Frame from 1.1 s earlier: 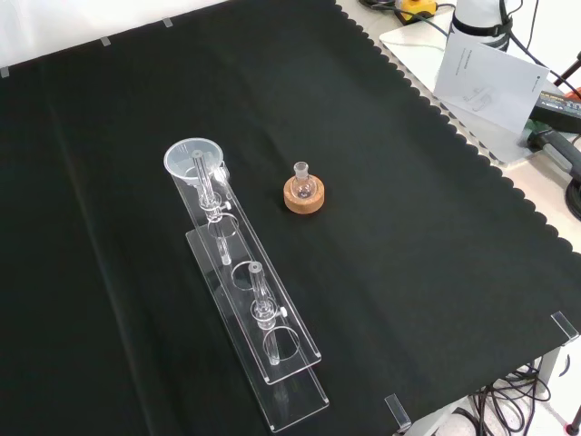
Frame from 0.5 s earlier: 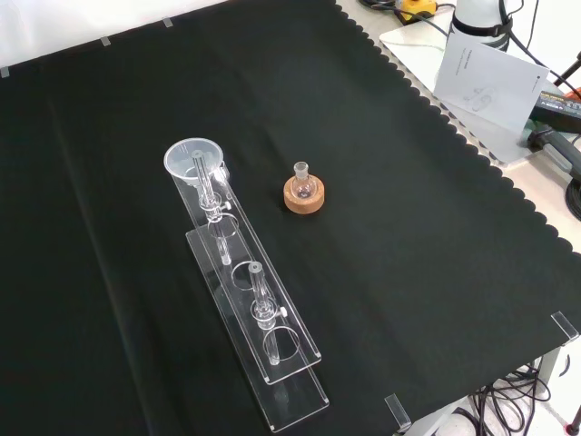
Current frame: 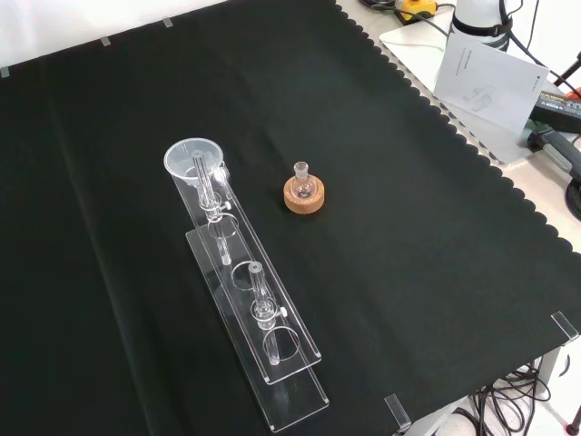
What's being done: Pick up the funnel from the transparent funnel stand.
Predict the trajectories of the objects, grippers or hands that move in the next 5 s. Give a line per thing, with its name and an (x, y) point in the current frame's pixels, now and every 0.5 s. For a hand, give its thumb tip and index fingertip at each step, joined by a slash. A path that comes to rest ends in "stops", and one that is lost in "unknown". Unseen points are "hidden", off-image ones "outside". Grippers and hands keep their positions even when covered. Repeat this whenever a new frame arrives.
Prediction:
five-fingered robot hand: outside outside (254, 33)/(184, 17) (253, 58)/(176, 45) (250, 97)/(163, 88) (249, 121)/(157, 120) (247, 141)/(155, 145) (246, 156)/(155, 164) (244, 166)/(154, 176) (240, 171)/(150, 181) (235, 174)/(150, 183)

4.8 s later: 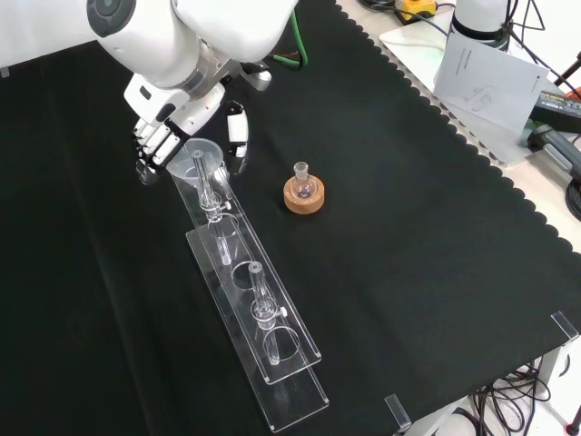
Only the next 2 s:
translucent plastic funnel: (194, 165) (194, 165) (196, 160) (205, 135) (217, 98)
five-fingered robot hand: (237, 173)/(149, 183) (231, 175)/(151, 183) (227, 172)/(153, 173) (232, 149)/(159, 141) (244, 115)/(168, 96)

